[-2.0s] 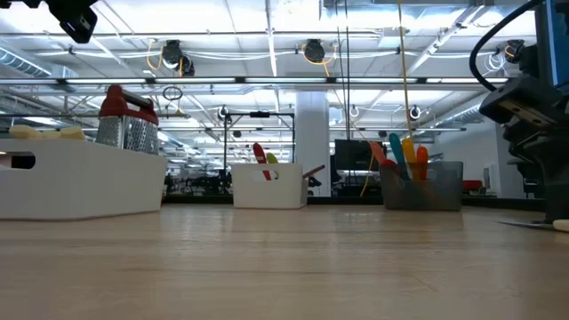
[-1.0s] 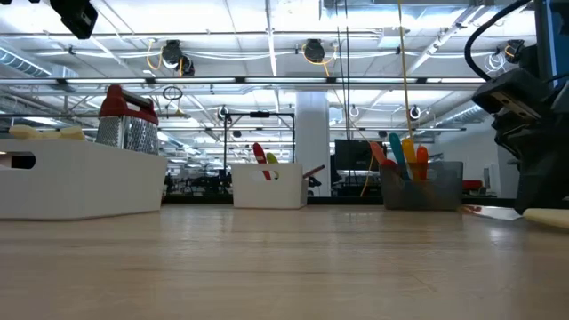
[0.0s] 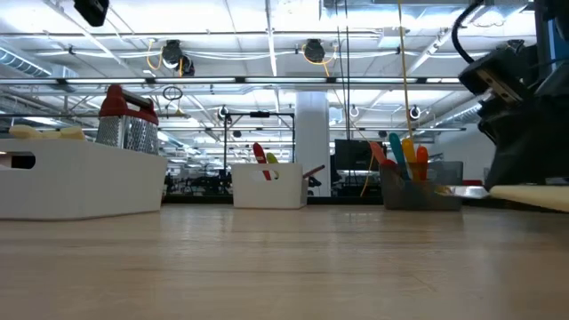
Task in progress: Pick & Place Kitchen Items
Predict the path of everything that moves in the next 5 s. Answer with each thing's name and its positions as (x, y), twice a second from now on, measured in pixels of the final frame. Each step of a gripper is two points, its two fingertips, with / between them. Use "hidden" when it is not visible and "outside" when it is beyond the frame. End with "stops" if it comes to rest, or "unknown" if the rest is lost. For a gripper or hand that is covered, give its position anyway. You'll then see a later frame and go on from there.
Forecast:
knife with cream handle: (501, 194) (455, 129) (409, 65) (363, 1) (363, 2) (364, 3) (364, 8) (363, 8) (333, 15) (209, 48) (102, 72)
robot's left gripper: outside outside outside outside (364, 0)/outside (365, 12)/outside (365, 30)/outside (386, 14)/(387, 10) (367, 44)/(368, 40) (251, 66)/(254, 63) (94, 96)/(97, 96)
robot's right gripper: (494, 210)/(494, 210) (405, 132)/(405, 132) (366, 50)/(366, 50) (366, 18)/(366, 18) (366, 17)/(366, 17) (362, 24)/(362, 24) (357, 33)/(357, 33) (356, 36)/(356, 36) (360, 24)/(359, 27) (366, 10)/(363, 21) (368, 12)/(365, 23)

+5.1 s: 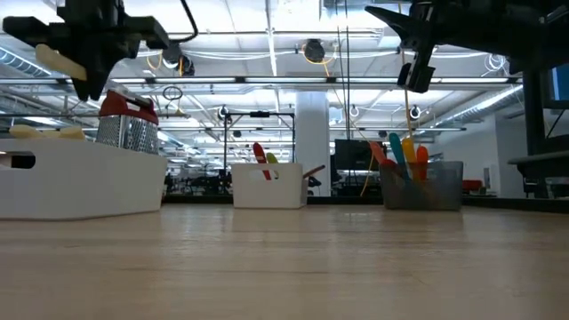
knife with cream handle: (88, 76) (59, 97) (65, 116) (74, 131) (84, 142) (95, 153) (100, 158) stops
robot's left gripper: (85, 99)/(88, 99) (39, 121)/(43, 122) (43, 142)/(47, 143) (64, 155)/(76, 155) (69, 140)/(91, 137) (97, 109)/(110, 100) (118, 81)/(124, 70) (133, 9)/outside (126, 29)/(116, 8) (134, 32)/(125, 14) (132, 45)/(124, 29)
robot's right gripper: (368, 12)/(365, 23) (370, 10)/(367, 20) (370, 10)/(367, 20) (370, 10)/(367, 20) (369, 10)/(367, 20) (369, 20)/(366, 30) (367, 52)/(365, 62) (371, 45)/(368, 53) (407, 43)/(405, 50) (434, 50)/(432, 56) (434, 86)/(432, 92)

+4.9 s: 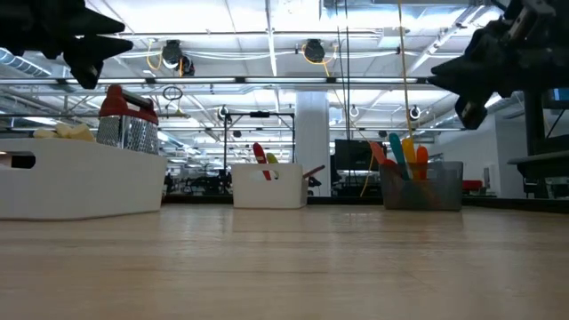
robot's left gripper: (133, 43)/(124, 26) (128, 76)/(120, 62) (129, 88)/(122, 75) stops
robot's right gripper: (433, 82)/(431, 89) (438, 80)/(435, 86) (437, 91)/(435, 96) (431, 93)/(429, 98) stops

